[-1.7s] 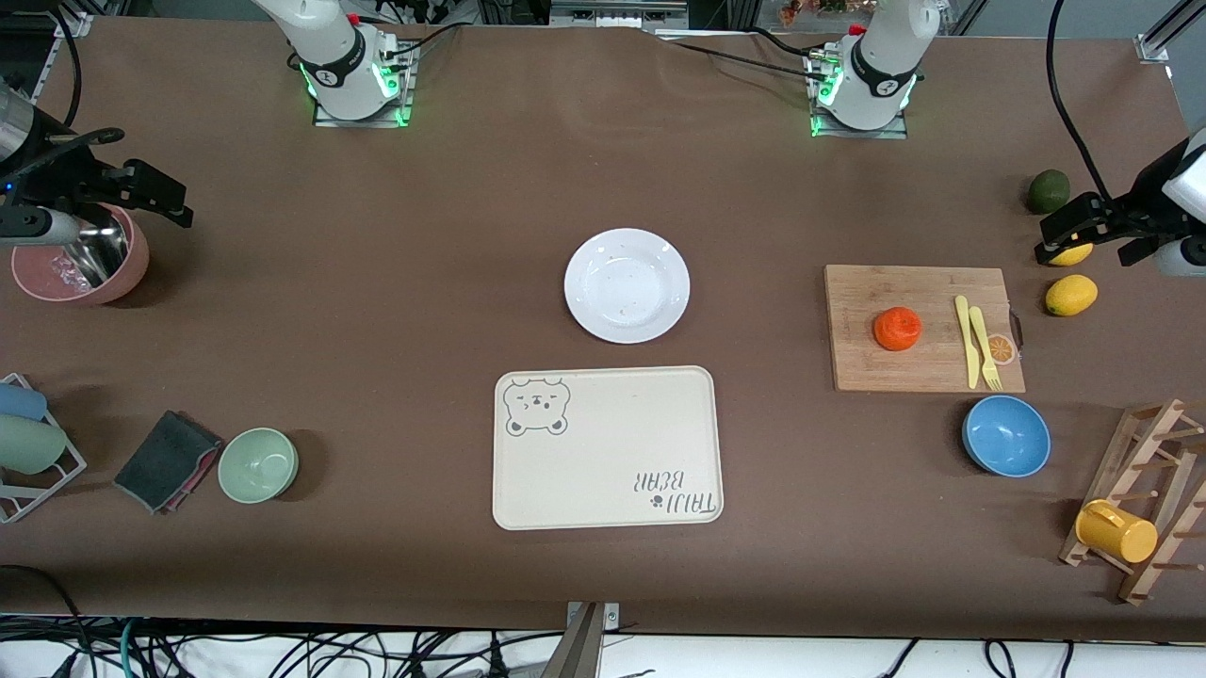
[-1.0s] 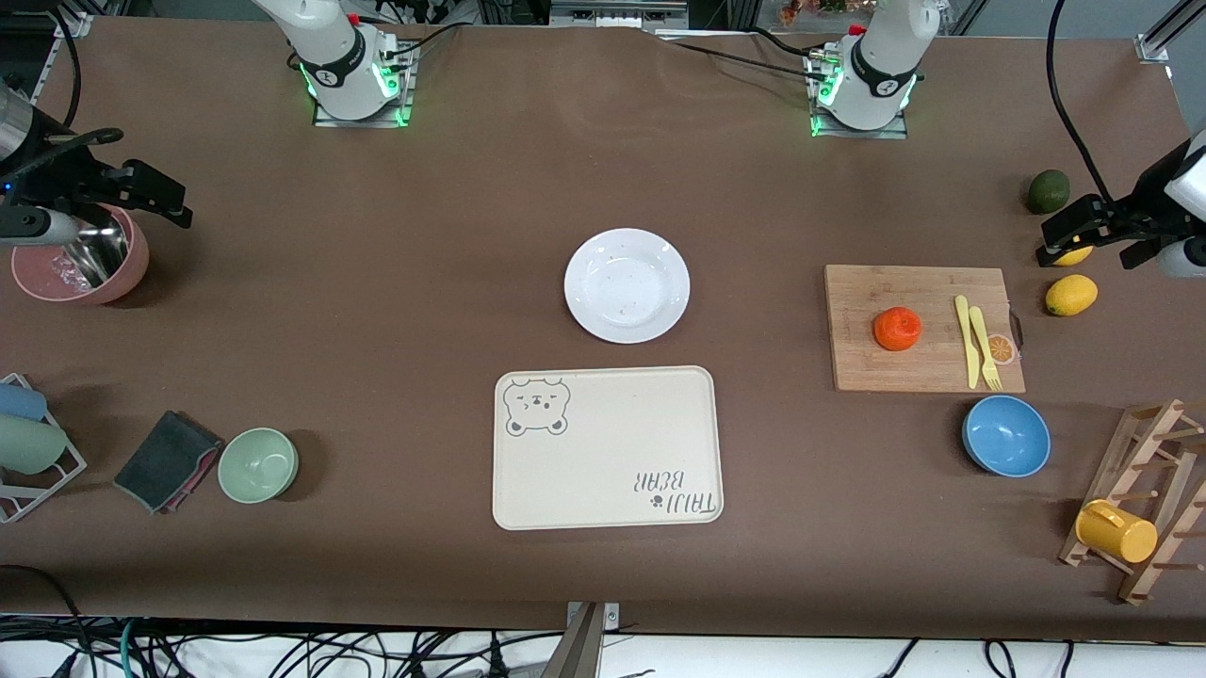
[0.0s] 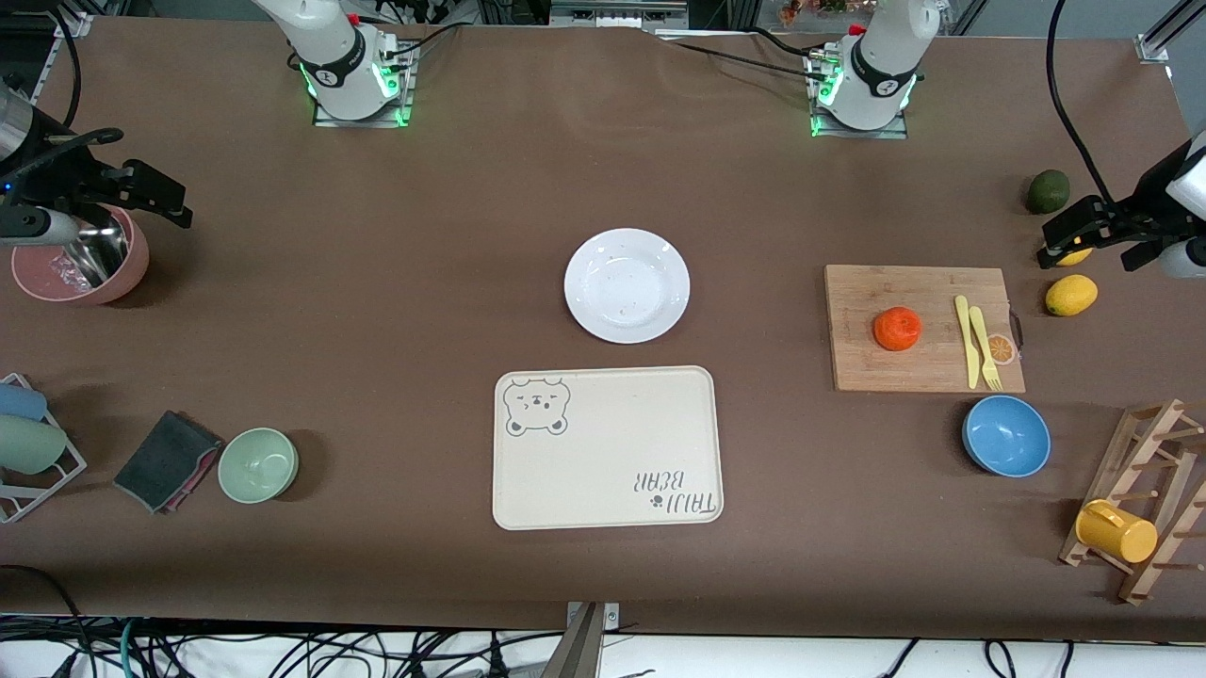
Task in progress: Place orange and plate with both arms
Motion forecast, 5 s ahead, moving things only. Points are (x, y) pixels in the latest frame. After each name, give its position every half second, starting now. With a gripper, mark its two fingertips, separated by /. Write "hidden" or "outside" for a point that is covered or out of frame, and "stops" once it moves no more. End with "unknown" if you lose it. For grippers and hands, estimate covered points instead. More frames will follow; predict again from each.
robot's left gripper: (1044, 260)/(1122, 262) (1044, 262)/(1123, 264) (1044, 262)/(1123, 264) (1043, 263)/(1121, 265) (1041, 265)/(1119, 267) (1039, 266)/(1117, 268) (1039, 267)/(1117, 269) (1038, 270)/(1115, 272) (1009, 289)/(1082, 292) (931, 343)/(992, 348) (892, 338)/(946, 343)

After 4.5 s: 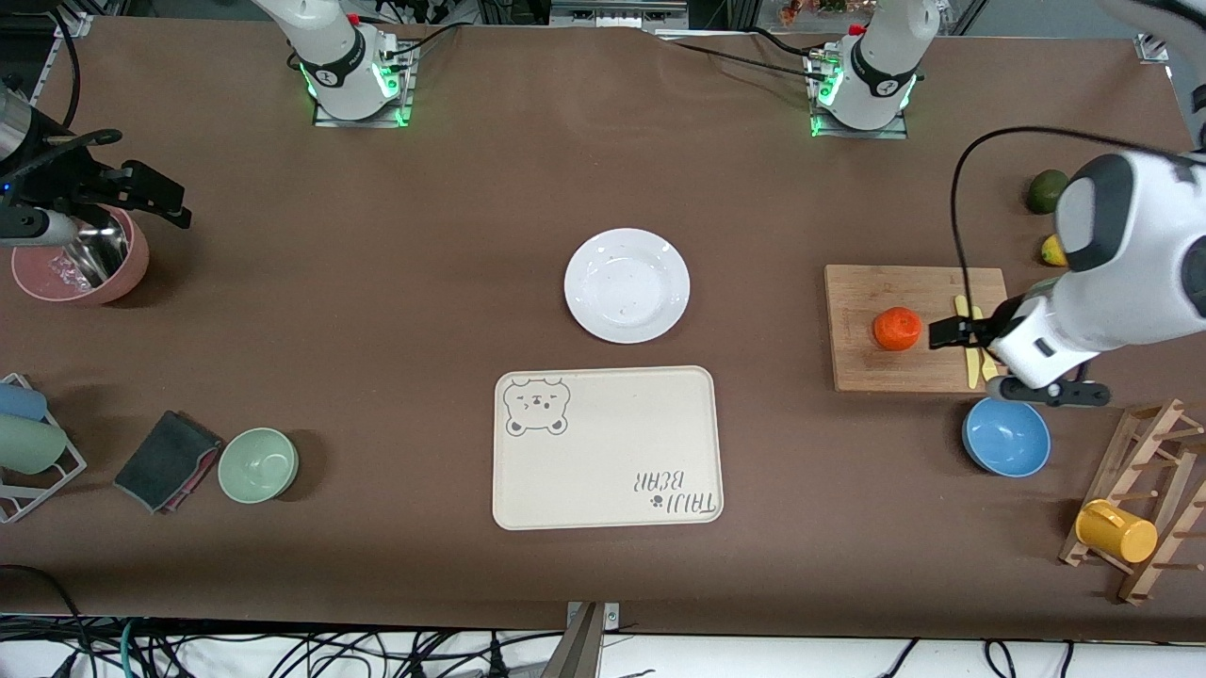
orange: (897, 328) (897, 328) (897, 328) (897, 328) (871, 323) (764, 303) (656, 282) hidden hidden hidden (616, 284)
robot's left gripper: (932, 343)/(993, 347) (892, 339)/(946, 344) (879, 322)/(930, 327) (871, 318)/(920, 323) (882, 326)/(919, 332) (784, 328)/(822, 324) (637, 285)/(673, 278) (585, 263)/(619, 257) (591, 277)/(635, 267) (611, 282)/(658, 268) (694, 331)/(746, 315)

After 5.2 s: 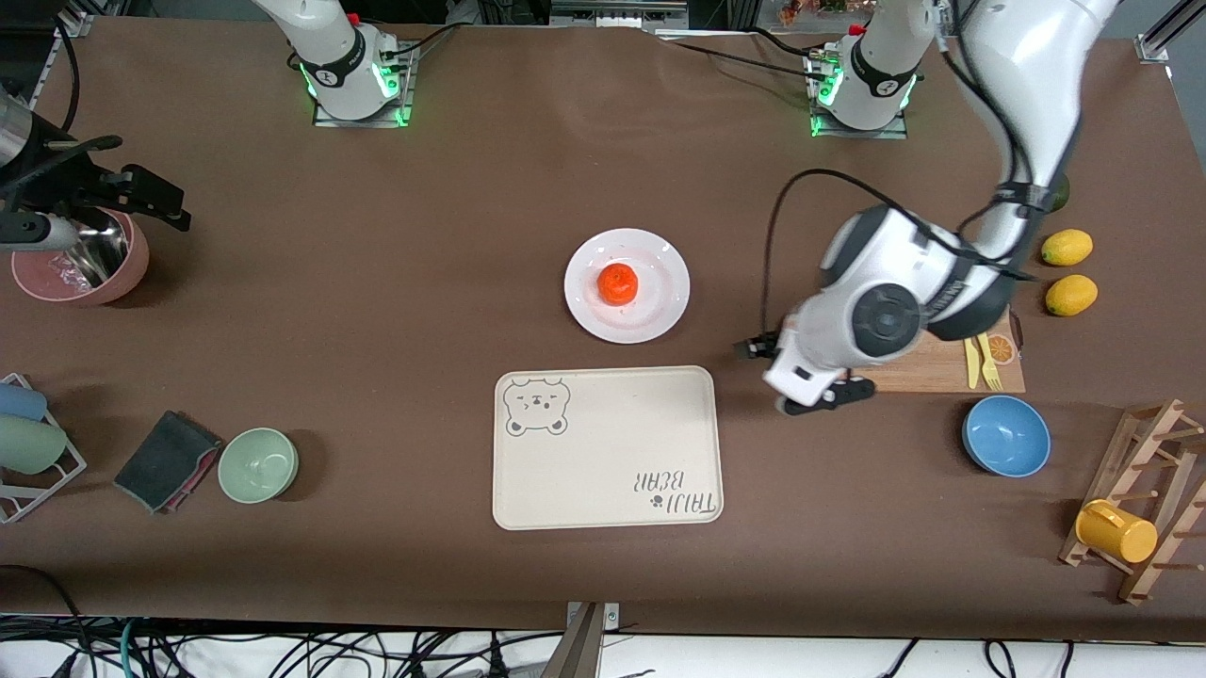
robot's left gripper: (743, 348)/(797, 335) (874, 363)/(930, 359) (944, 361)/(1002, 357) (1011, 329)/(1075, 327) (1042, 279)/(1121, 283) (1031, 283)/(1108, 288) stops
robot's right gripper: (108, 224)/(183, 223) (208, 230)/(269, 218) (339, 272)/(374, 258) (440, 302)/(466, 291) (521, 297)/(551, 287) (542, 295)/(570, 285) (551, 296)/(575, 286) (563, 291)/(584, 283) (570, 293)/(587, 286) stops

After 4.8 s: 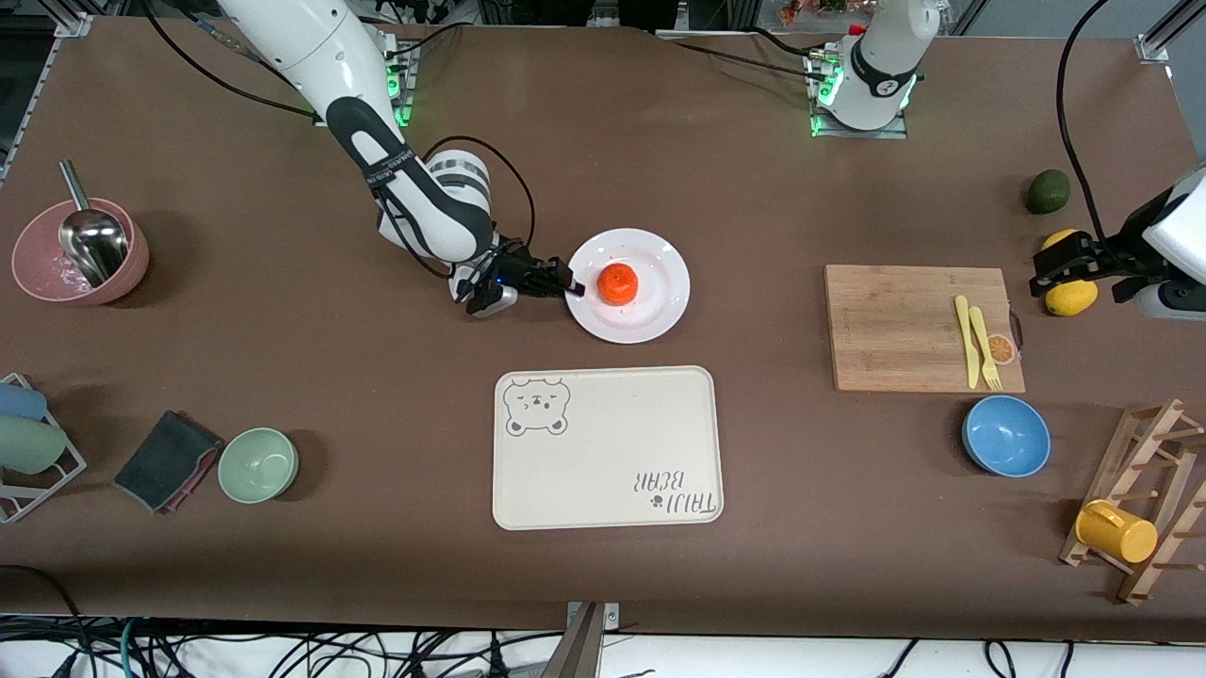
orange: (616, 284) (621, 286) (624, 297) (624, 318) (609, 362) (592, 409) (587, 426) (586, 434) stops
white plate: (626, 284) (631, 287) (633, 299) (633, 320) (617, 364) (600, 411) (595, 428) (594, 436) stops
robot's right gripper: (574, 295)/(584, 291) (581, 294)/(584, 293) (584, 295)/(586, 294) (581, 319)/(582, 318) (580, 360)/(581, 360) (543, 417)/(545, 417) (535, 426)/(536, 426) (540, 438)/(543, 438) (513, 446)/(539, 437) (434, 442)/(471, 416) (242, 355)/(287, 326)

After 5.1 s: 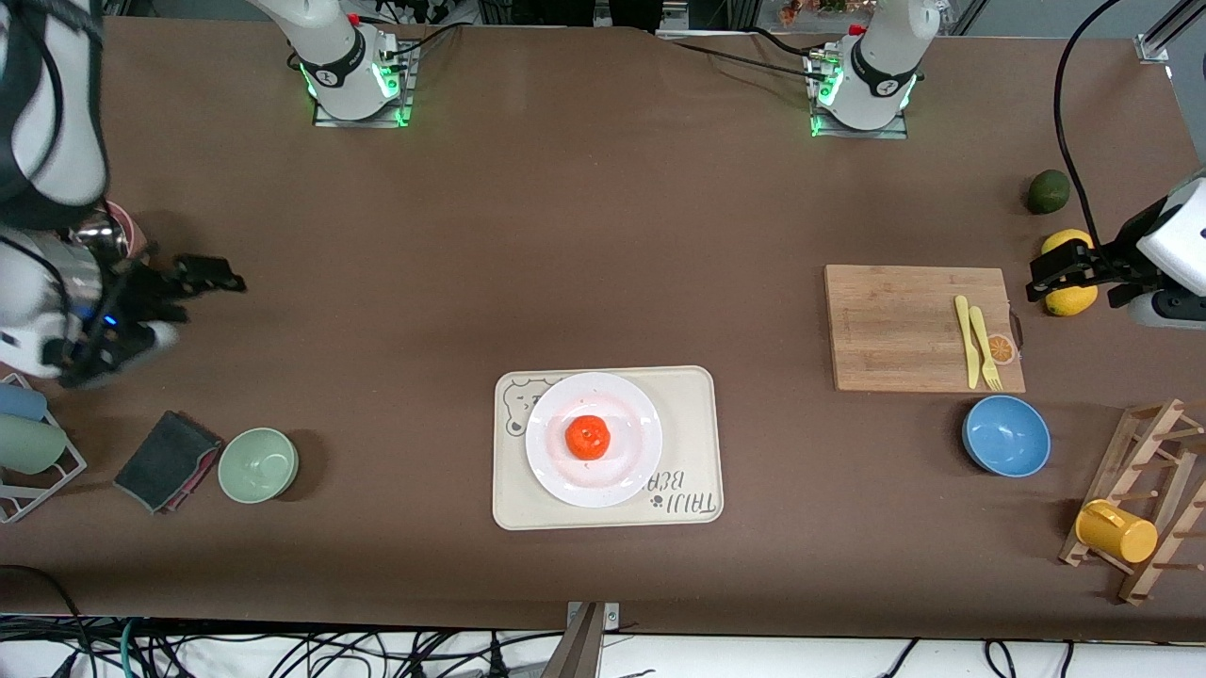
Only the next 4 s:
robot's right gripper: (190, 315)/(242, 287) (128, 222)/(196, 206) (134, 207)/(201, 201) (114, 226)/(184, 223) (119, 236)/(191, 238) (87, 213)/(163, 217) (60, 186)/(138, 190) (47, 182)/(128, 186) (63, 176)/(141, 179)

